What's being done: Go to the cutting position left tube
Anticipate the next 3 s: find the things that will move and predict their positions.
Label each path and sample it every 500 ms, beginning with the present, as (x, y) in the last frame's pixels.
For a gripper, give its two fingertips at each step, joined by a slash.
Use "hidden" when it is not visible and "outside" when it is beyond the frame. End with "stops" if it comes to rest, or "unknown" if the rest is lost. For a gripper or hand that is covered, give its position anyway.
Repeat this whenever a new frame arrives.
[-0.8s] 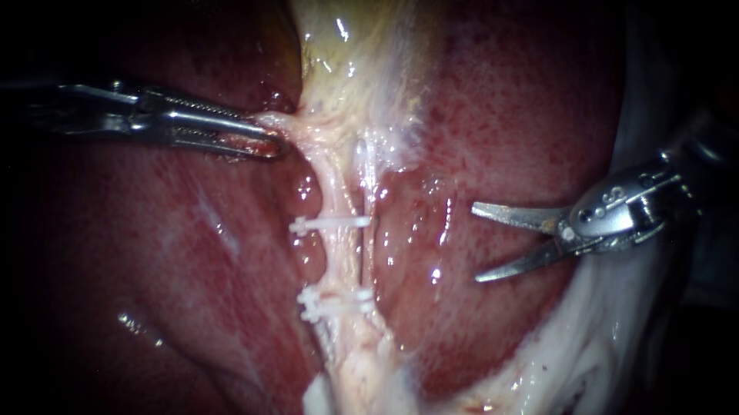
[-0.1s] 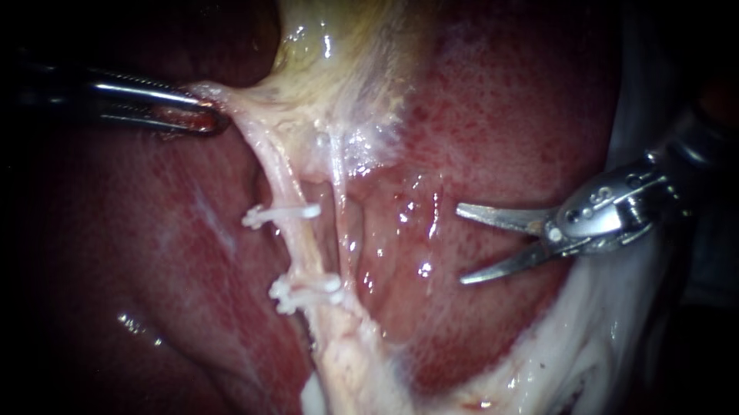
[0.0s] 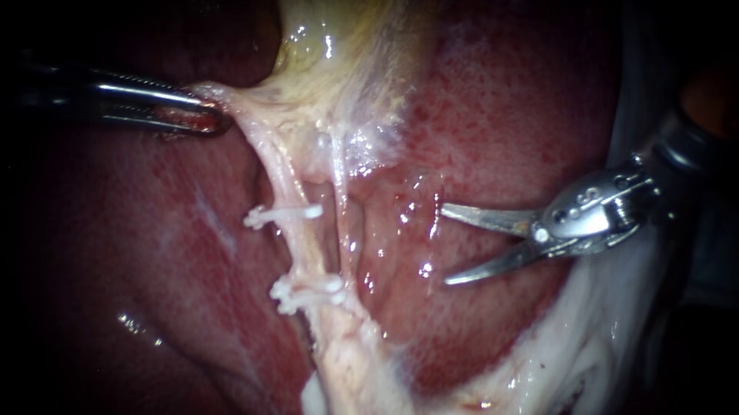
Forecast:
left gripper: (225, 107)/(223, 124) (231, 111)/(229, 128) (236, 113)/(232, 130) stops
right gripper: (442, 209)/(445, 281) (359, 214)/(358, 277) (327, 217)/(327, 270) (311, 228)/(307, 278) (289, 238)/(285, 285) (250, 242)/(257, 290) (236, 251)/(244, 302)

